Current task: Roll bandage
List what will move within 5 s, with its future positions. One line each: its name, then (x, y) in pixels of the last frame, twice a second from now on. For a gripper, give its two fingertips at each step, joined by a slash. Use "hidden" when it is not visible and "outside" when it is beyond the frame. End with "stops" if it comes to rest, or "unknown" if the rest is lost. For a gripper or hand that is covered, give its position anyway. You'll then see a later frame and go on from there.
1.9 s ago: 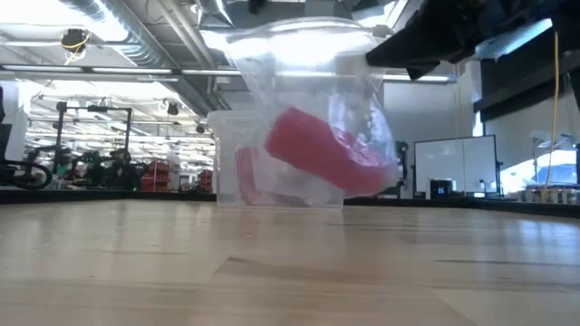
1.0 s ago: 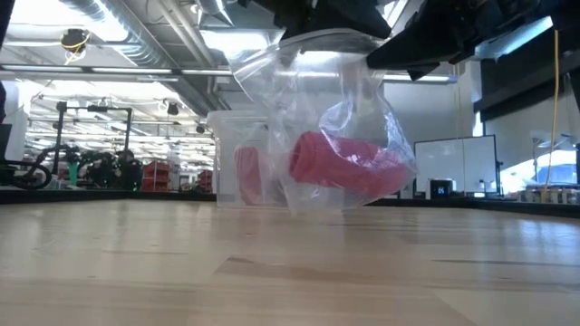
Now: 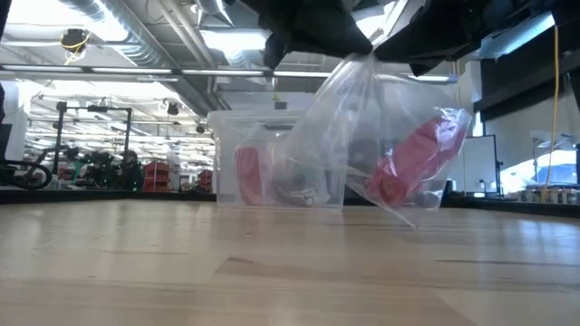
clear zip bag with pink bandage roll: (373, 143) (372, 138) (367, 115) (380, 122) (382, 155) (366, 191) (358, 199) stops
robot's left gripper: (360, 62)/(362, 61) (331, 86)/(332, 85) (282, 114)/(283, 113) (261, 20)/(262, 6) (223, 62)/(226, 58) (217, 68)/(221, 59) (212, 53)/(216, 46) (208, 83)/(213, 77) (204, 99)/(210, 94) (207, 117)/(213, 111) (213, 124)/(218, 115)
robot's right gripper: (377, 52)/(376, 52) (378, 52)/(378, 52) (394, 25)/(394, 25) (403, 53)/(403, 53) (392, 93)/(389, 97) (404, 75)/(400, 82) (371, 77)/(376, 81) (360, 106)/(367, 114) (357, 101)/(367, 109) (353, 120)/(363, 134) (349, 117)/(359, 132)

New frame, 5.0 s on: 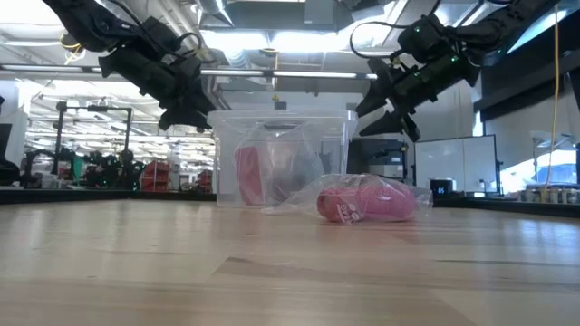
clear plastic storage box: (281, 160) (281, 159) (278, 152) (280, 155) (282, 157) (284, 155) (286, 151) (291, 151) (299, 153) stops
clear lid with black handle: (282, 117) (282, 115) (274, 108) (277, 111) (280, 112) (281, 110) (281, 106) (287, 105) (296, 108) (295, 107) (286, 101)
robot's left gripper: (213, 124)/(218, 115) (217, 124)/(222, 114) (217, 117)/(221, 107) (212, 121)/(217, 111) (218, 129)/(223, 118) (221, 120)/(226, 110) (222, 119)/(227, 108) stops
robot's right gripper: (349, 117)/(359, 132) (340, 115)/(349, 132) (338, 98)/(346, 116) (344, 107)/(354, 125) (344, 108)/(354, 126) (346, 96)/(355, 115) (351, 92)/(361, 112) (353, 90)/(363, 111) (365, 90)/(376, 112) (373, 101)/(385, 122) (360, 84)/(369, 106)

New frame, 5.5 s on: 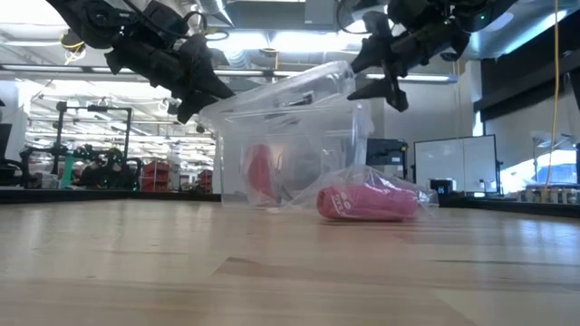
clear zip bag with pink bandage roll: (362, 196) (358, 197) (345, 195) (345, 195) (345, 195) (345, 195) (345, 195) (348, 192) (355, 184) (362, 177) (364, 174)
clear plastic storage box: (295, 155) (333, 160) (372, 163) stops
clear lid with black handle: (277, 94) (285, 110) (312, 120) (271, 129) (231, 138) (194, 158) (160, 185) (140, 201) stops
robot's left gripper: (231, 110)/(235, 99) (232, 110)/(235, 99) (234, 104)/(237, 93) (221, 67)/(223, 57) (207, 44)/(208, 31) (206, 47)/(207, 34) (212, 82)/(213, 68) (230, 141)/(236, 131) (274, 182)/(284, 166) (276, 177)/(282, 156) (297, 151)/(306, 134)
robot's right gripper: (340, 75)/(347, 96) (331, 66)/(332, 71) (331, 67)/(331, 68) (308, 60)/(308, 60) (239, 117)/(239, 117) (222, 116)/(228, 119) (321, 118)/(317, 126) (349, 202)/(347, 194) (371, 197)/(351, 179) (384, 220)/(365, 201) (378, 217)/(361, 199)

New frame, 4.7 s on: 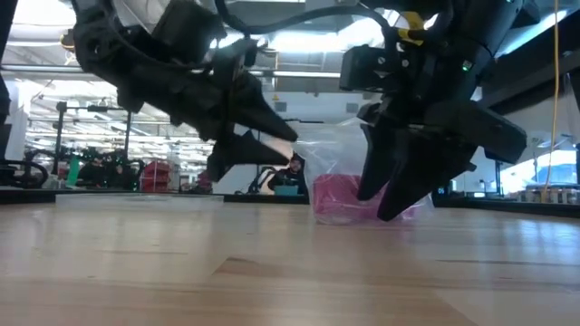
clear zip bag with pink bandage roll: (365, 174) (364, 173) (347, 135) (356, 101) (390, 86) (393, 109) (395, 132) (397, 152) (397, 154) (397, 160) (397, 160)
robot's left gripper: (287, 163)/(294, 144) (300, 152)/(309, 139) (325, 113)/(325, 113) (330, 7)/(330, 7) (373, 45)/(373, 45) (371, 62)/(371, 62) (381, 113)/(382, 113) (371, 108)/(375, 107) (374, 96)/(383, 92) (371, 83)/(377, 81) (264, 56)/(267, 55)
robot's right gripper: (379, 217)/(361, 199) (376, 216)/(359, 198) (389, 146)/(371, 136) outside/(428, 5) outside/(453, 9) (460, 25)/(457, 39) (456, 20)/(453, 34) (455, 19)/(453, 34) (450, 23)/(450, 35) (444, 30)/(445, 39) (375, 40)/(381, 56)

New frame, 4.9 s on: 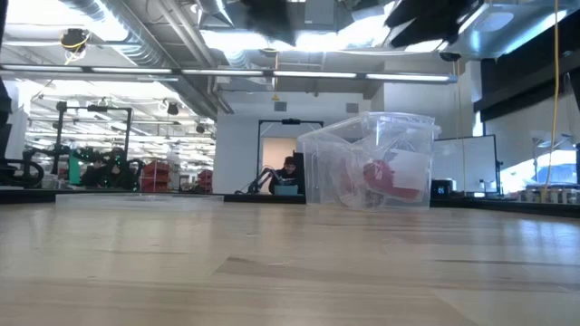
clear zip bag with pink bandage roll: (397, 160) (397, 160) (404, 163) (419, 169) stops
clear lid with black handle: (140, 201) (140, 201) (140, 201) (137, 201) (121, 203) (102, 205) (106, 205) (126, 191) (176, 121) (220, 47) (236, 14)
robot's left gripper: (296, 45)/(299, 44) (201, 119)/(204, 121) (153, 173)/(155, 176) (158, 169)/(159, 171) (134, 201)/(129, 200) (116, 197)/(107, 196) (112, 221)/(102, 222) (109, 200)/(109, 200) (167, 76)/(167, 76) outside outside
robot's right gripper: (388, 24)/(393, 43) (333, 102)/(345, 110) (344, 143)/(345, 148) (374, 92)/(376, 103) (336, 75)/(328, 95) (335, 148)/(325, 162) (312, 198)/(310, 200) (304, 169)/(305, 177) (297, 94)/(302, 99) (269, 61)/(285, 55) (266, 22)/(284, 13)

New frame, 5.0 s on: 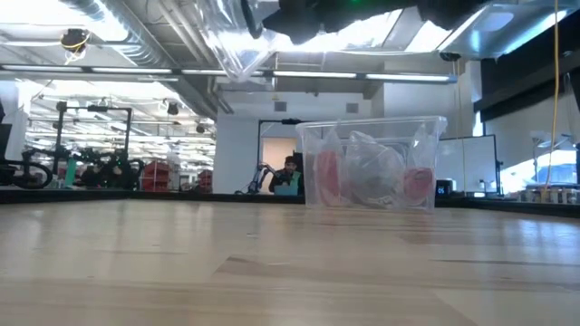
clear lid with black handle: (236, 14) (234, 9) (238, 8) (233, 7) (221, 6) (218, 5) (217, 9) (226, 14) (253, 21) (296, 27) (339, 34)
robot's left gripper: outside outside outside outside outside outside outside outside outside outside (167, 18)/(162, 12)
robot's right gripper: (266, 22)/(284, 13) (250, 8)/(268, 2) (247, 11)/(269, 4) (259, 3)/(262, 2) outside outside outside outside outside outside (372, 45)/(373, 45)

